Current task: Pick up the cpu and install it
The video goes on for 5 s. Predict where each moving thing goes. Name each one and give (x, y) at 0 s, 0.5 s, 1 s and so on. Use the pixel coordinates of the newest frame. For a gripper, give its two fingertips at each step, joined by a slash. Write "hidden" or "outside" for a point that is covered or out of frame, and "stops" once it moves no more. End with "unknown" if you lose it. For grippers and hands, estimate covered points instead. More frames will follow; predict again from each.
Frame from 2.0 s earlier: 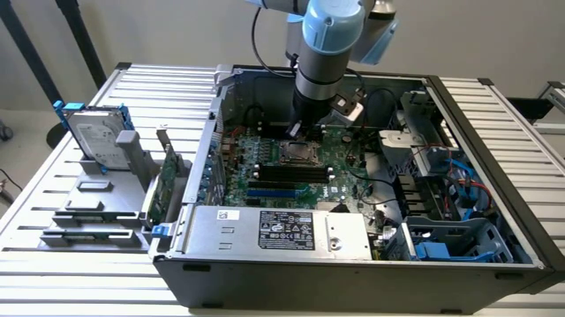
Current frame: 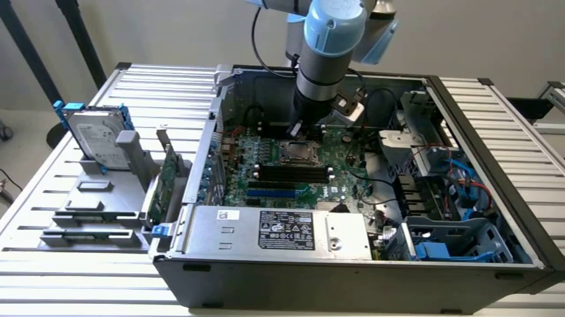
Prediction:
gripper: (305, 140)/(305, 140) (305, 140)/(305, 140) (305, 139)/(305, 139) (305, 136)/(305, 135) (305, 132)/(305, 132) (304, 128)/(304, 127) (302, 123)/(302, 123) (297, 121)/(297, 121) (295, 123)/(295, 123) (293, 127)/(293, 127) (288, 131)/(288, 130)

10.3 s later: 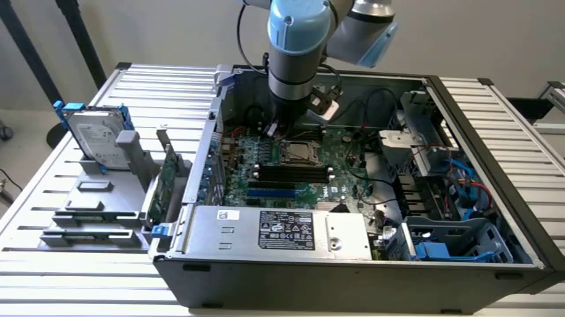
gripper: (285, 139)/(285, 139) (285, 139)/(286, 139) (287, 139)/(287, 139) (289, 139)/(289, 139) (290, 140)/(290, 139) (292, 140)/(292, 140) (293, 140)/(293, 140) (295, 140)/(295, 140) (297, 141)/(297, 140) stops

